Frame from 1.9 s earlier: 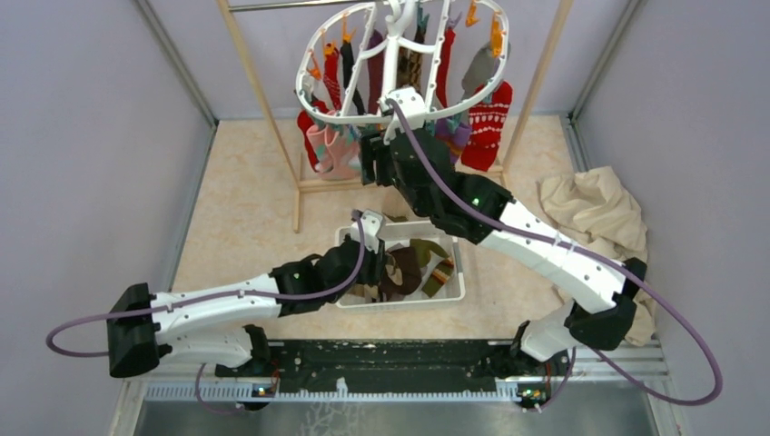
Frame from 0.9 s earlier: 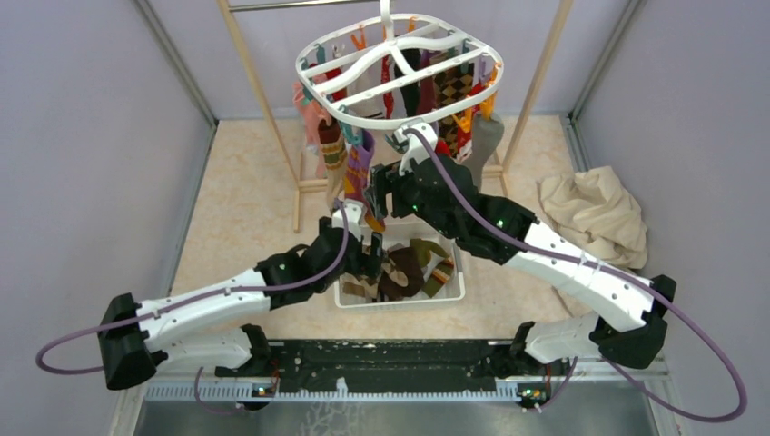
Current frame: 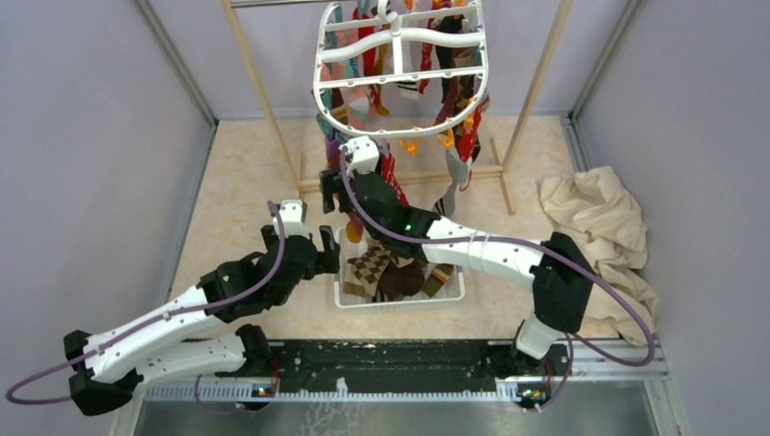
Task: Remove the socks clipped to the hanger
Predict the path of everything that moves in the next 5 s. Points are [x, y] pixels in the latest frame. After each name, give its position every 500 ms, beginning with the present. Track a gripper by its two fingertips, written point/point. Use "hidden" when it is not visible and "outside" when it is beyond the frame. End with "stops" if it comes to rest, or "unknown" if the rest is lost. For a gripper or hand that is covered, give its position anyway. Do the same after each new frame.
pink sock with teal patches: [357, 106] [356, 108] [341, 125] [331, 140] [340, 142] [349, 144] [353, 145] [353, 147] [362, 168] [378, 181] [394, 184]
pink sock with teal patches: [350, 87] [352, 96] [338, 109] [321, 131] [327, 136] [332, 140] [334, 143] [334, 144] [346, 162] [364, 177] [374, 178]
purple striped sock: [342, 181] [337, 154] [377, 152] [433, 144] [455, 140] [478, 136] [484, 135] [480, 136] [473, 142] [467, 156] [478, 143]
robot's left gripper: [301, 245]/[337, 245] [297, 246]/[333, 246] [300, 244]/[336, 245] [313, 236]/[350, 239] [310, 220]/[347, 222] [324, 193]/[360, 195] [326, 170]/[360, 170] [334, 148]/[340, 148] [342, 147]/[345, 147] [365, 169]/[367, 169] [385, 169]/[387, 170]
robot's right gripper: [322, 184]/[353, 174] [346, 179]/[348, 179] [412, 160]/[414, 160] [465, 147]/[466, 147] [500, 135]/[502, 136] [504, 128]/[505, 129] [499, 129]/[500, 129] [495, 129]/[496, 130] [484, 141]/[493, 145] [488, 149]/[508, 154] [462, 181]/[477, 176]

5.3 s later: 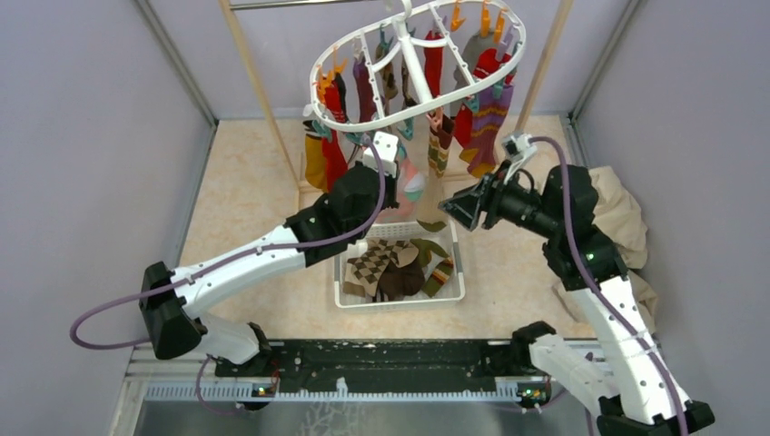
pink sock with teal patches: [404, 185] [400, 183] [394, 183] [392, 181] [383, 179] [365, 179] stops
pink sock with teal patches: [380, 178] [379, 178] [375, 178] [374, 178] [366, 177] [347, 177] stops
purple striped sock: [485, 135] [484, 141] [483, 139] [482, 142] [482, 145] [480, 143] [472, 152] stops
robot's left gripper: [394, 170]/[397, 170] [393, 173]/[396, 174] [386, 180]/[391, 181] [377, 178]/[395, 182] [342, 179]/[365, 181] [316, 185]/[342, 186] [292, 199]/[322, 196] [302, 207]/[330, 205] [314, 212]/[338, 212] [312, 212]/[338, 212] [305, 213]/[340, 213]
robot's right gripper: [440, 202]/[454, 194] [394, 219]/[414, 208] [384, 199]/[405, 190] [389, 191]/[392, 190] [421, 175]/[424, 174] [404, 178]/[415, 174] [367, 201]/[380, 193] [363, 183]/[379, 176] [360, 180]/[376, 174] [364, 191]/[381, 187] [362, 192]/[379, 190]

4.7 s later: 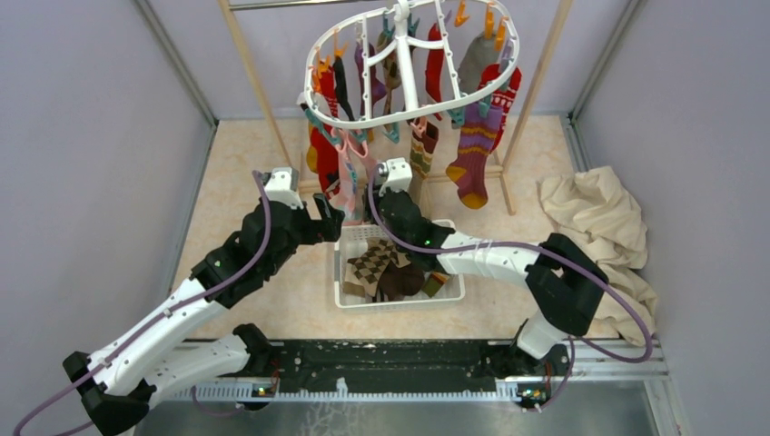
pink sock with teal patches: [362, 179] [363, 179] [366, 179] [370, 187] [375, 195] [378, 201] [372, 210] [371, 213] [372, 210] [367, 206] [362, 208]
robot's left gripper: [307, 212]/[342, 212] [305, 214]/[340, 213] [303, 214]/[338, 214] [302, 214]/[337, 213] [306, 215]/[340, 215] [319, 214]/[349, 220] [331, 234]/[357, 244] [343, 237]/[365, 250] [357, 243]/[358, 243] [354, 240]/[355, 241] [347, 243]/[349, 243]
robot's right gripper: [364, 195]/[380, 192] [364, 189]/[377, 188] [369, 189]/[371, 188] [371, 186]/[372, 186] [377, 198]/[378, 197] [375, 210]/[376, 210] [364, 221]/[365, 220] [359, 225]/[360, 225] [359, 226]/[362, 224] [377, 206]/[388, 201] [363, 171]/[377, 163]

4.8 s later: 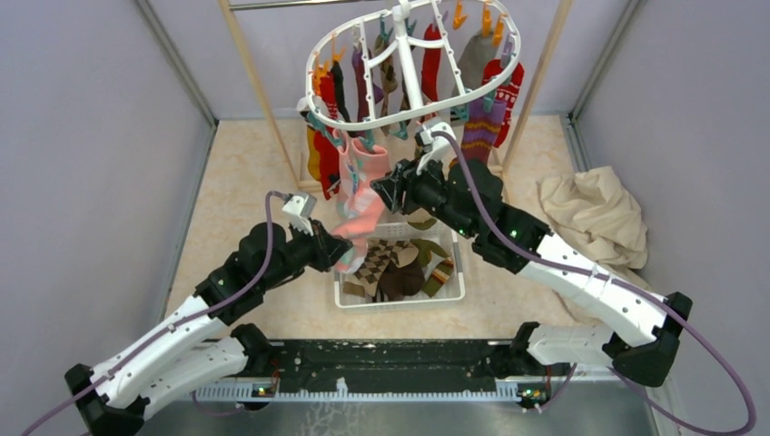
pink sock with teal patches: [363, 207] [359, 209] [356, 211] [353, 213] [350, 217] [350, 218] [349, 220] [347, 223] [347, 232] [350, 256] [350, 269]
robot's left gripper: [350, 242]/[351, 243] [346, 242]/[347, 243] [342, 244]/[343, 245] [338, 248]/[340, 248] [335, 254]/[337, 255] [336, 256]/[338, 257] [337, 260]/[339, 261] [336, 265]/[338, 266] [337, 274]/[339, 275] [338, 275]/[340, 276] [343, 276]/[345, 276]
robot's right gripper: [372, 181]/[385, 173] [359, 157]/[373, 148] [356, 146]/[371, 137] [354, 146]/[368, 136] [364, 148]/[378, 137] [350, 150]/[365, 138] [344, 144]/[360, 133] [343, 142]/[359, 131] stops

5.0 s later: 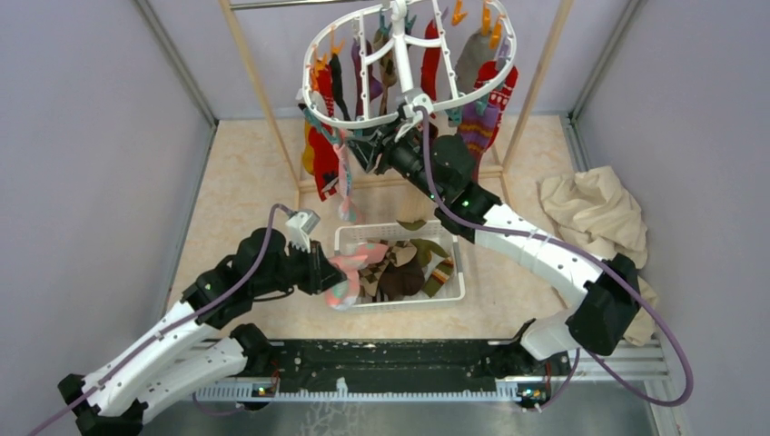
pink sock with teal patches: [350, 270] [364, 265] [382, 261] [398, 267] [398, 267] [396, 266] [387, 267] stops
pink sock with teal patches: [344, 176] [354, 178] [360, 179] [342, 171] [326, 164] [316, 158] stops
purple striped sock: [474, 149] [482, 141] [479, 130] [469, 149] [450, 158] [433, 164] [416, 172] [412, 175] [414, 175] [418, 174] [430, 171]
robot's left gripper: [344, 276]/[346, 276] [358, 264]/[361, 265] [386, 255]/[390, 256] [395, 265]/[406, 268] [388, 265]/[412, 272] [365, 248]/[392, 257] [328, 245]/[360, 250] [300, 225]/[334, 221] [290, 197]/[323, 192] [303, 175]/[333, 175] [323, 171]/[326, 171]
robot's right gripper: [345, 138]/[357, 130] [374, 168]/[391, 158] [405, 176]/[424, 166] [409, 189]/[428, 180] [408, 196]/[426, 187] [400, 207]/[417, 199] [386, 258]/[401, 249] [389, 278]/[404, 272] [390, 254]/[407, 246] stops

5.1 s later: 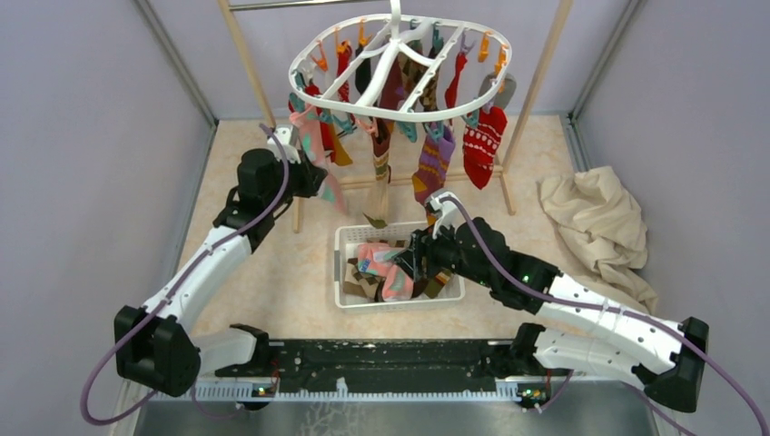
pink sock with teal patches: [316, 158] [315, 164] [329, 168] [343, 172] [356, 177] [373, 185] [401, 187] [411, 185] [399, 192] [386, 197] [366, 191]
purple striped sock: [433, 170] [431, 167] [441, 166] [451, 164] [462, 161] [474, 150] [481, 136] [484, 135] [484, 136] [484, 137] [469, 153]
robot's left gripper: [323, 171]/[325, 171] [325, 175]/[327, 175] [354, 189]/[356, 189] [367, 197]/[369, 197] [358, 196]/[386, 202] [339, 195]/[368, 203] [335, 200]/[365, 208] [334, 200]/[364, 205] [330, 189]/[361, 191] [329, 170]/[361, 169] [320, 163]/[352, 159]
robot's right gripper: [393, 257]/[409, 246] [380, 250]/[397, 239] [359, 248]/[376, 235] [357, 229]/[368, 223] [371, 225]/[372, 224] [392, 232]/[393, 231] [423, 214]/[424, 214] [426, 212]/[427, 212] [413, 233]/[413, 233] [390, 234]/[390, 233] [375, 234]/[376, 234]

